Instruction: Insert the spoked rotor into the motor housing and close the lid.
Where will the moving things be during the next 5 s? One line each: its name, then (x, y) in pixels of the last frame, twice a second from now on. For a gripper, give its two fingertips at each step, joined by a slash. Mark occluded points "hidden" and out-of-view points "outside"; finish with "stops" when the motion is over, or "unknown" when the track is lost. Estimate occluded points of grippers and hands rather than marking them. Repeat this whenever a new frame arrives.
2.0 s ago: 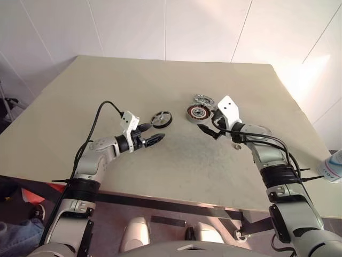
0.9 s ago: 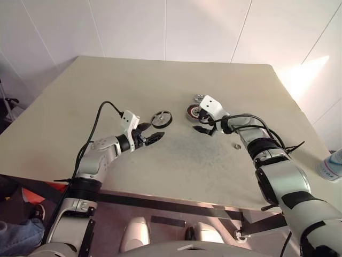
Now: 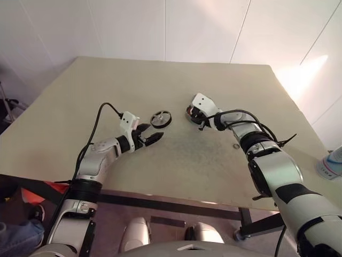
motor housing with copper coils: (198, 114) (200, 114) (204, 114) (203, 125) (202, 136) (203, 143) (201, 143) (202, 144) (202, 144) (200, 143) (198, 142)
silver motor lid: (203, 100) (211, 101) hidden hidden hidden (203, 123) (201, 123) (202, 124) (202, 125) (200, 124) (197, 123)
small metal bearing ring: (236, 146) (238, 147) (240, 148) hidden hidden (243, 149) (240, 148) hidden (243, 150) (242, 149) (236, 146)
left gripper: (164, 133)/(150, 125) (163, 132)/(150, 124) (163, 132)/(150, 124) (163, 133)/(150, 125) (164, 134)/(150, 127) (164, 135)/(151, 127) (167, 136)/(155, 128) (168, 137)/(155, 129) stops
right gripper: (190, 118)/(191, 111) (191, 117)/(192, 111) (195, 118)/(196, 111) (195, 126)/(197, 118) (195, 135)/(198, 125) (220, 130)/(226, 122) (238, 147)/(245, 139) (240, 150)/(247, 143) (242, 153)/(249, 147) (240, 152)/(247, 148) (238, 148)/(240, 147)

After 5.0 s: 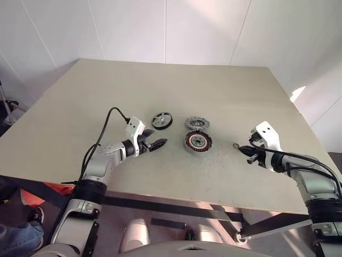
small metal bearing ring: (236, 146) (235, 145) hidden hidden hidden hidden hidden hidden (199, 142) (200, 142) (203, 143)
left gripper: (167, 139)/(154, 131) (167, 140)/(154, 131) (167, 140)/(154, 131) (167, 141)/(153, 132) (167, 141)/(153, 133) (166, 142)/(153, 133) (166, 142)/(152, 133) (166, 142)/(152, 133) (163, 131)/(151, 130) (165, 114)/(159, 120) (162, 116)/(160, 119)
right gripper: (238, 148)/(240, 147) (235, 148)/(242, 144) (227, 145)/(229, 142) (224, 143)/(228, 140) (191, 130)/(196, 126) (189, 138)/(193, 134) (192, 140)/(194, 137) (190, 145)/(196, 137) (189, 127)/(198, 119) (189, 120)/(198, 112) (191, 116)/(200, 109)

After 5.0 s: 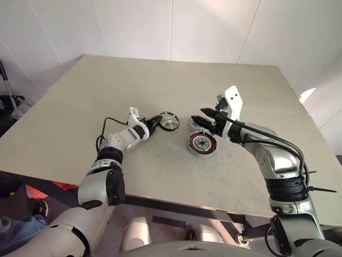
spoked rotor: (168, 122) (166, 122) (165, 122) (164, 122) (165, 122) (166, 123) (170, 123) (184, 128) (197, 132) (205, 137) (204, 139)
left gripper: (162, 116)/(160, 119) (153, 111)/(150, 118) (157, 114)/(154, 121) (162, 115)/(157, 122) (155, 123)/(153, 125) (158, 124)/(156, 127) (165, 123)/(163, 125) (179, 127)/(176, 130) (192, 131)/(188, 134) (199, 133)/(195, 137) (192, 132)/(188, 137)
right gripper: (191, 116)/(200, 109) (200, 110)/(209, 104) (203, 107)/(213, 101) (203, 107)/(213, 101) (203, 107)/(213, 101) (203, 108)/(213, 102) (203, 108)/(213, 102) (223, 111)/(231, 106) (243, 113)/(249, 109) (254, 114)/(259, 111) (249, 114)/(258, 110)

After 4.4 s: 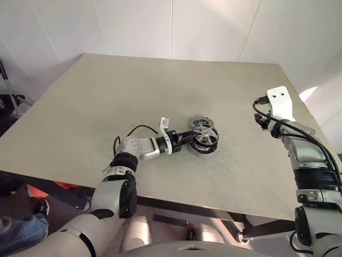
spoked rotor: (205, 136) (204, 139) (203, 141) (203, 143) (203, 143) (203, 144) (203, 143) (204, 143) (204, 143) (204, 141) (205, 140)
left gripper: (200, 133)/(196, 137) (194, 132)/(190, 137) (187, 131)/(183, 137) (178, 129)/(175, 136) (175, 129)/(172, 136) (172, 129)/(169, 136) (170, 129)/(167, 136) (167, 128)/(164, 135) (168, 131)/(165, 137) stops
right gripper: (254, 115)/(260, 111) (250, 114)/(258, 110) (246, 114)/(256, 110) (238, 111)/(250, 107) (215, 128)/(224, 120) (201, 141)/(208, 131) (200, 145)/(207, 134) (199, 148)/(206, 137) (202, 143)/(204, 138) (202, 141)/(205, 136) (203, 140)/(206, 135)

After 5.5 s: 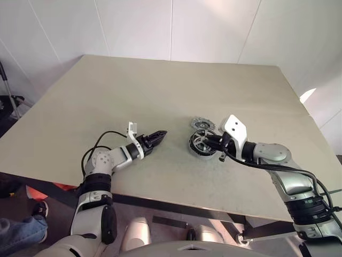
right gripper: (203, 141)/(206, 136) (196, 140)/(207, 124) (194, 143)/(206, 127) (197, 144)/(203, 137) (198, 143)/(202, 139) (197, 141)/(202, 135) (213, 140)/(221, 132) (223, 131)/(230, 119) (219, 132)/(228, 130) (211, 136)/(221, 139) (206, 135)/(216, 140)

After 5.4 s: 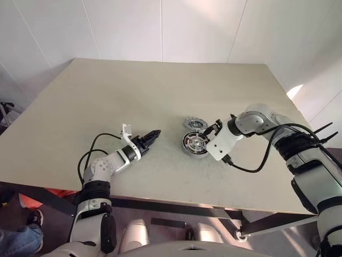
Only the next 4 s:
motor housing with copper coils: (196, 145) (197, 137) (190, 143) (187, 141) (185, 138) (186, 138) stops
silver motor lid: (196, 124) (213, 127) (213, 142) (214, 147) (213, 143) stops
spoked rotor: (196, 143) (198, 135) (191, 141) (188, 139) stops
left gripper: (161, 130)/(156, 139) (161, 131)/(156, 139) (161, 130)/(156, 139) (161, 130)/(156, 139) (161, 131)/(156, 139) (165, 134)/(159, 141) (169, 137)/(165, 141) (172, 140)/(168, 142) (171, 140)/(168, 142)
right gripper: (203, 135)/(212, 142) (207, 141)/(211, 144) (197, 144)/(200, 148) (192, 141)/(197, 144) (188, 135)/(191, 129) (197, 127)/(202, 122) (211, 136)/(218, 142) (221, 143)/(230, 157) (214, 135)/(222, 152)

